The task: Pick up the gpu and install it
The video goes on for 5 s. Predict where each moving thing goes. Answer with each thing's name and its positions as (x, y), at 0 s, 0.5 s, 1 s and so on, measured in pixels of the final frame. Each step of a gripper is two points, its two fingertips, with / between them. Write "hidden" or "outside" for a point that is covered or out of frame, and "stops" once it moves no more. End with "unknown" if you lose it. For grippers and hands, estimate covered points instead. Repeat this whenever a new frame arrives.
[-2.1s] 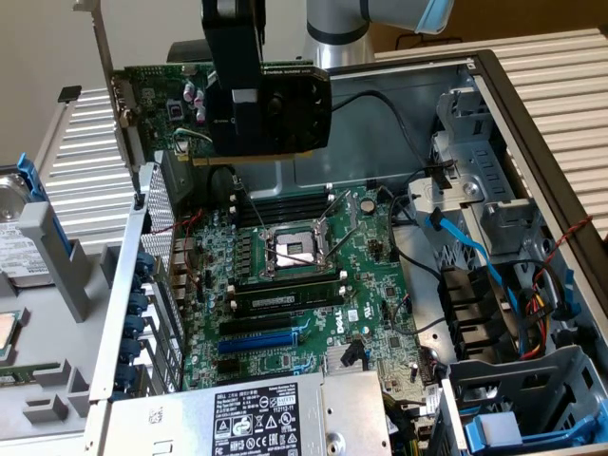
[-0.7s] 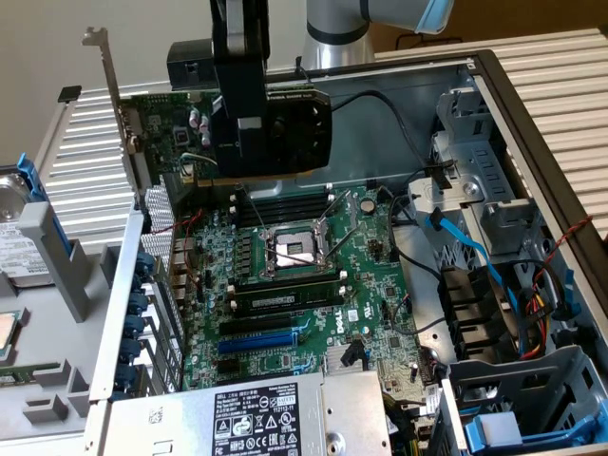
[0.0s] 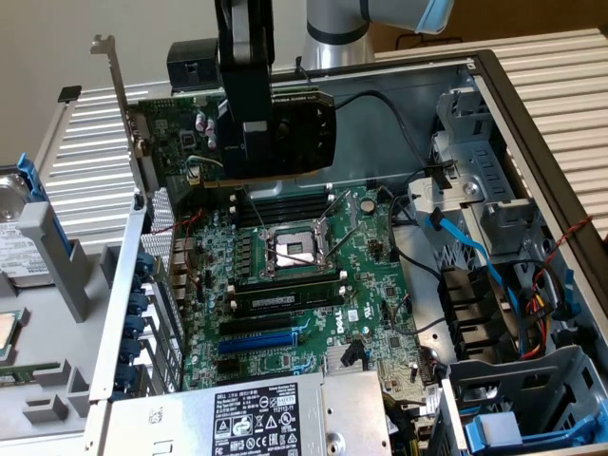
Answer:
graphics card with black fan: (228, 139) (230, 134) (232, 136) (234, 149) (236, 161) (238, 173) (240, 185) (242, 197) (243, 206) (244, 211) (237, 222)
black two-finger gripper: (259, 170)/(258, 153) (261, 166)/(260, 149) (262, 168)/(261, 151) (263, 180)/(262, 164) (263, 191)/(263, 175) (264, 201)/(263, 185) (264, 211)/(263, 196) (265, 222)/(264, 206) (265, 230)/(264, 214) (265, 234)/(264, 219) (257, 244)/(256, 229)

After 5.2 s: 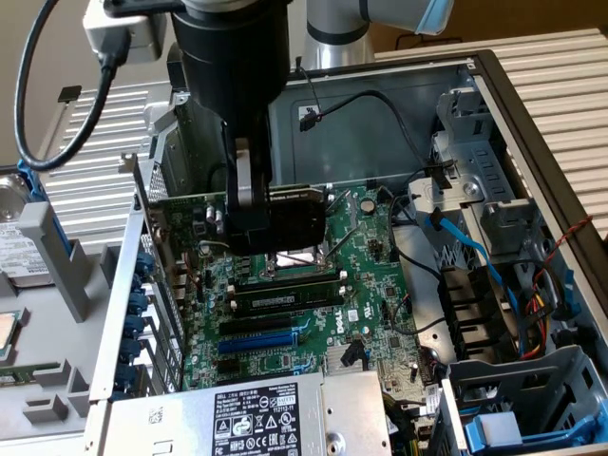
graphics card with black fan: (235, 226) (236, 235) (237, 243) (238, 250) (238, 258) (239, 265) (239, 271) (240, 275) (242, 280) (246, 285) (249, 291)
black two-finger gripper: (254, 248)/(253, 233) (254, 256)/(253, 241) (255, 264)/(254, 249) (256, 272)/(255, 256) (257, 279)/(256, 264) (258, 287)/(257, 271) (258, 293)/(257, 278) (258, 297)/(257, 282) (260, 301)/(259, 286) (263, 306)/(262, 291) (266, 312)/(265, 296)

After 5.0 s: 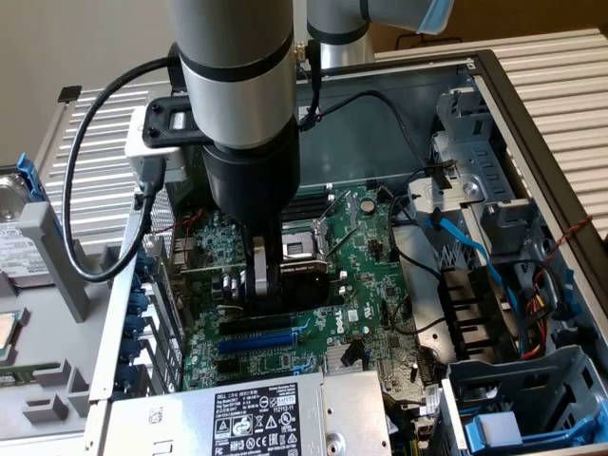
graphics card with black fan: (249, 291) (249, 294) (249, 297) (250, 300) (250, 303) (248, 303) (247, 303) (245, 302) (242, 303) stops
black two-finger gripper: (266, 312)/(265, 296) (266, 315)/(265, 299) (266, 317)/(265, 302) (267, 320)/(266, 305) (267, 323)/(266, 308) (266, 323)/(265, 308) (264, 323)/(263, 307) (262, 322)/(261, 307) (259, 322)/(258, 307) (256, 323)/(255, 308) (254, 324)/(253, 309)

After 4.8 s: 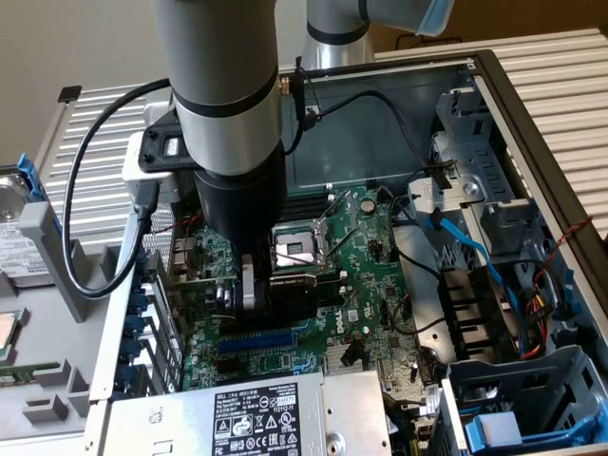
graphics card with black fan: (238, 303) (238, 305) (237, 307) (237, 308) (238, 310) (238, 312) stops

